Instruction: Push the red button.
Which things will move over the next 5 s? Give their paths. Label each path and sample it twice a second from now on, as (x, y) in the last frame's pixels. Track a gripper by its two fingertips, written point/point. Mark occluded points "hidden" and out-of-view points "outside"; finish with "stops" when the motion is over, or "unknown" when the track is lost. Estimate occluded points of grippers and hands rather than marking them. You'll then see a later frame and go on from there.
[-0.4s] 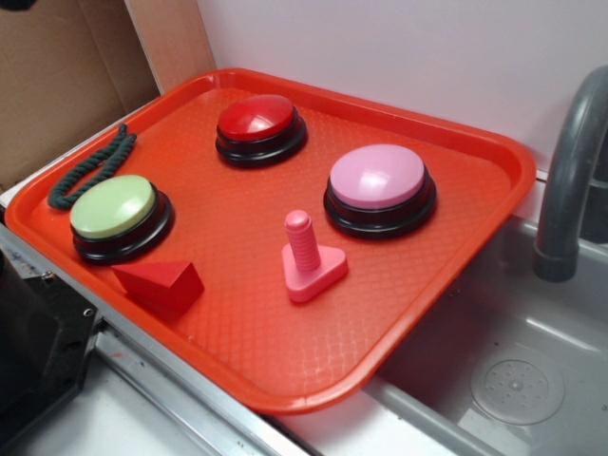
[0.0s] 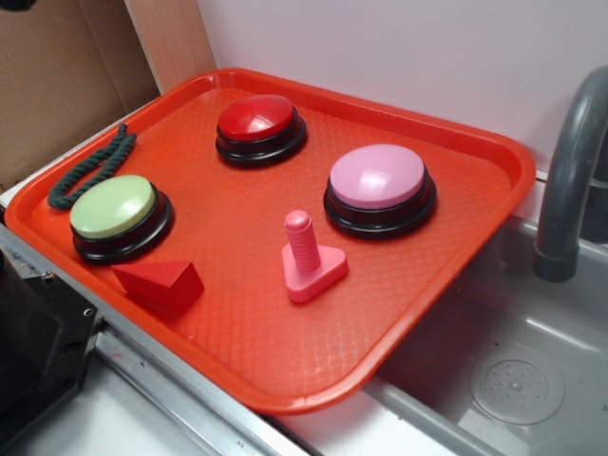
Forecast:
robot's right gripper: outside/(28, 14) (89, 45)/(113, 68) (92, 45)/(114, 68) (132, 51)/(156, 78) (202, 64)/(236, 87) (240, 88)/(285, 112) (245, 106)/(291, 125) (223, 110)/(269, 128) (200, 88)/(238, 111) (186, 53)/(228, 76) (179, 48)/(222, 70)

